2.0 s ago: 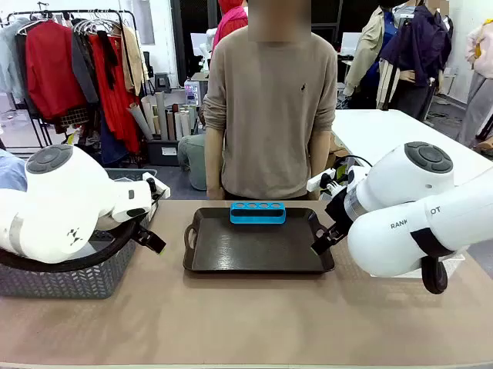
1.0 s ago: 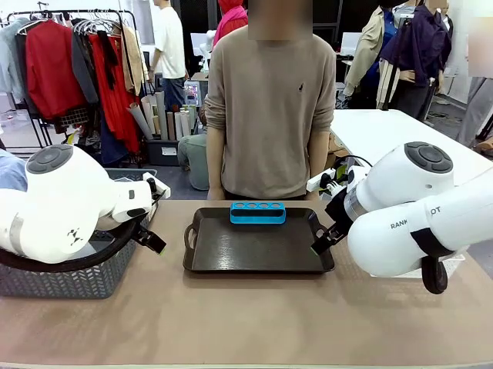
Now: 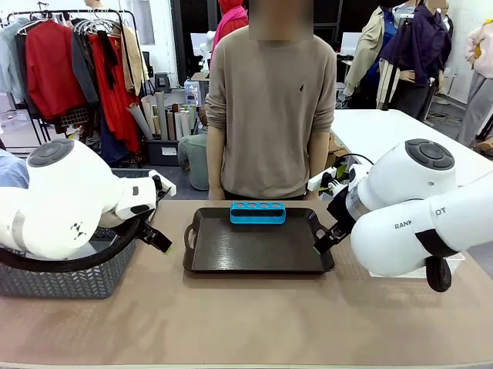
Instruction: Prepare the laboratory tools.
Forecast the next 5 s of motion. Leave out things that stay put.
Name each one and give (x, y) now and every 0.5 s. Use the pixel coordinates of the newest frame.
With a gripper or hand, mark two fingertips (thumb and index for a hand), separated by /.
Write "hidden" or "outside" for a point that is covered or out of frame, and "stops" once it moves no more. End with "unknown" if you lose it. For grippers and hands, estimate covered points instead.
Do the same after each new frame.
robot's left gripper: (168, 251)/(144, 236) (155, 235)/(135, 218) (151, 229)/(131, 212) (152, 230)/(132, 213) (148, 219)/(130, 202) (109, 177)/(93, 162) (90, 160)/(73, 146) (89, 156)/(72, 142) (73, 121)/(59, 110) (72, 117)/(58, 106) (71, 117)/(58, 106)
robot's right gripper: (340, 233)/(317, 251) (350, 232)/(325, 256) (353, 233)/(327, 256) (348, 235)/(322, 256) (330, 204)/(304, 215) (370, 160)/(347, 164) (396, 143)/(373, 146) (395, 140)/(372, 143) (410, 102)/(388, 105) (413, 99)/(393, 100) (414, 99)/(393, 101)

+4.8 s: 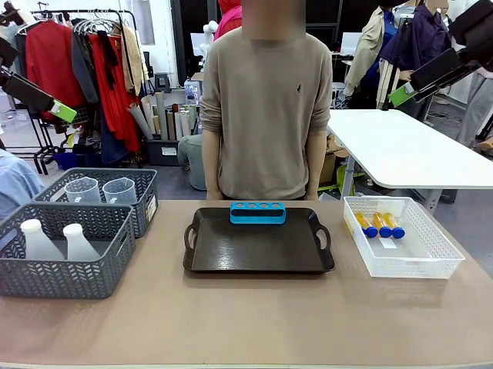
yellow test tube with blue cap: (394, 225) (394, 225) (394, 225) (394, 225) (397, 212) (335, 155) (278, 62) hidden hidden hidden (263, 16)
hand on the right: (303, 211)/(307, 221) (309, 201)/(315, 209) (327, 196)/(336, 202) (389, 214)/(401, 219) (395, 214)/(407, 218) (338, 150)/(341, 144) (283, 51)/(286, 43) outside outside outside (270, 5)/(270, 0)
robot's left gripper: (71, 117)/(58, 106) (72, 117)/(58, 105) (72, 117)/(58, 106) (72, 117)/(58, 106) (72, 117)/(58, 106) (83, 116)/(64, 105) (89, 142)/(62, 133) (102, 160)/(76, 152) (105, 163)/(77, 155) (117, 179)/(88, 174) (117, 197)/(89, 193)

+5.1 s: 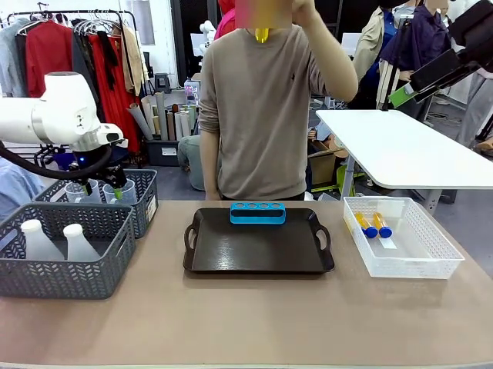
yellow test tube with blue cap: (263, 16) (273, 110) (278, 177) (277, 202) stops
yellow test tube with blue cap: (381, 225) (381, 225) (381, 225) (381, 225) (381, 225) (381, 225) (381, 225) (382, 226) (353, 187) (307, 117) (269, 26)
clear plastic measuring cup: (120, 197) (120, 197) (121, 197) (120, 196) (116, 181) (111, 142) (111, 115) (113, 90) (114, 81) (116, 81) (125, 77)
hand on the right: (270, 5)/(270, 0) (279, 98)/(273, 85) (285, 169)/(277, 162) (281, 191)/(276, 189) (292, 176)/(309, 184) (310, 182)/(320, 189) (330, 184)/(343, 188) (364, 215)/(376, 220) (352, 185)/(357, 183) (311, 110)/(307, 101) (275, 21)/(273, 17)
robot's left gripper: (118, 199)/(91, 195) (123, 209)/(97, 205) (120, 209)/(104, 207) (113, 209)/(109, 208) (106, 194)/(102, 193) (93, 147)/(90, 145) (86, 117)/(84, 115) (80, 85)/(80, 83) (83, 81)/(83, 79) (84, 82)/(84, 80) (94, 73)/(95, 71)

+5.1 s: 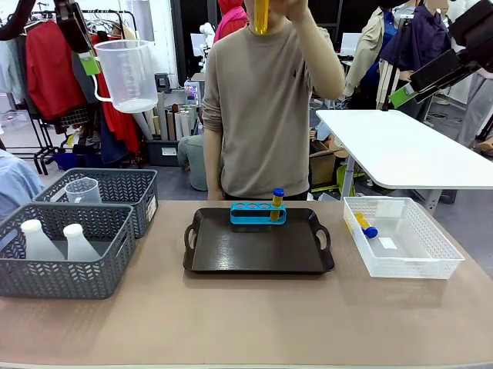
yellow test tube with blue cap: (261, 8) hidden hidden hidden hidden (265, 193) (265, 197) (265, 202) stops
yellow test tube with blue cap: (366, 225) (366, 225) (366, 225) (366, 225) (366, 225) (366, 225) (366, 225) (366, 225) (366, 225) (366, 225) (361, 210)
clear plastic measuring cup: (127, 76) (139, 88) (157, 106) (157, 108) (158, 111) (170, 121) (200, 145) (229, 168) (253, 186) (266, 196) (277, 206)
hand on the right: (268, 3)/(266, 0) outside outside outside outside (277, 181)/(271, 179) (294, 180)/(295, 180) (311, 179)/(318, 182) (330, 187)/(341, 193) (351, 210)/(363, 218) (359, 208)/(369, 215)
robot's left gripper: (94, 73)/(95, 71) (100, 79)/(100, 77) (138, 110)/(139, 108) (160, 125)/(161, 123) (143, 111)/(144, 110) (126, 110)/(126, 109) (131, 115)/(132, 113) (194, 158)/(195, 156) (240, 190)/(241, 187) (247, 195)/(248, 193) (257, 206)/(258, 203)

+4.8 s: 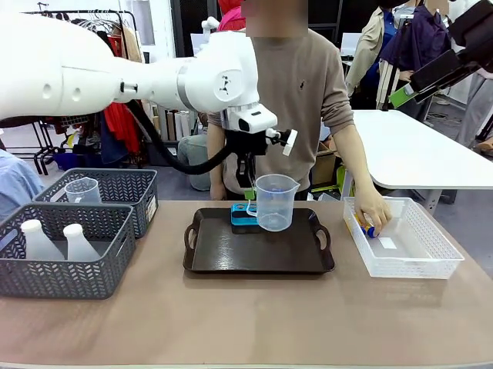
yellow test tube with blue cap: (366, 225) (354, 187) (342, 150) (308, 92) (266, 22) hidden hidden hidden (263, 16) (261, 49) (257, 117)
clear plastic measuring cup: (274, 202) (280, 213) (286, 223) (290, 231) stops
hand on the right: (364, 224)/(376, 234) (353, 184)/(360, 186) (343, 144)/(343, 138) (313, 85)/(311, 72) (266, 9)/(272, 2) outside outside outside (270, 4)/(269, 0) (263, 37)/(267, 26) (260, 104)/(258, 98)
robot's left gripper: (251, 198)/(252, 195) (266, 218)/(267, 215) (271, 224)/(272, 222) (270, 227)/(271, 225) (268, 227)/(271, 217) (259, 206)/(264, 189) (244, 191)/(248, 173) (210, 150)/(207, 131) (179, 111)/(158, 93) (140, 84)/(110, 63) (146, 87)/(115, 67)

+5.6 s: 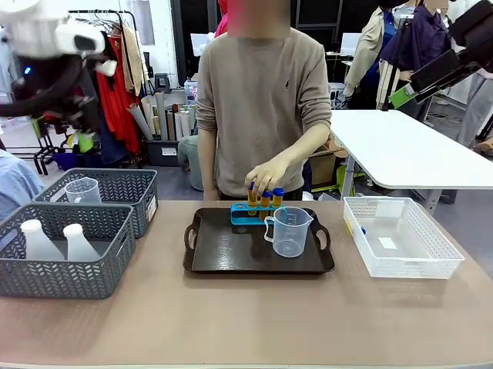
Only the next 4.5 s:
yellow test tube with blue cap: (354, 226) (354, 226) (354, 226) (354, 226) (357, 225) (335, 173) hidden hidden hidden hidden
white conical flask: (82, 251) (82, 251) (82, 251) (82, 251) (82, 251) (82, 251) (82, 250) (81, 249) (79, 208) (75, 140)
hand on the right: (257, 185)/(247, 184) (282, 177)/(282, 179) (308, 168)/(316, 173) (343, 199)/(354, 208) (358, 223)/(370, 232) (335, 166)/(343, 164) outside outside outside outside
robot's left gripper: (84, 149)/(45, 137) (70, 207)/(25, 201) (85, 206)/(41, 203) (84, 214)/(42, 212) (90, 223)/(51, 224) (93, 235)/(55, 236) (89, 239)/(58, 240) (83, 239)/(66, 240) (76, 206)/(58, 207) (74, 119)/(54, 118)

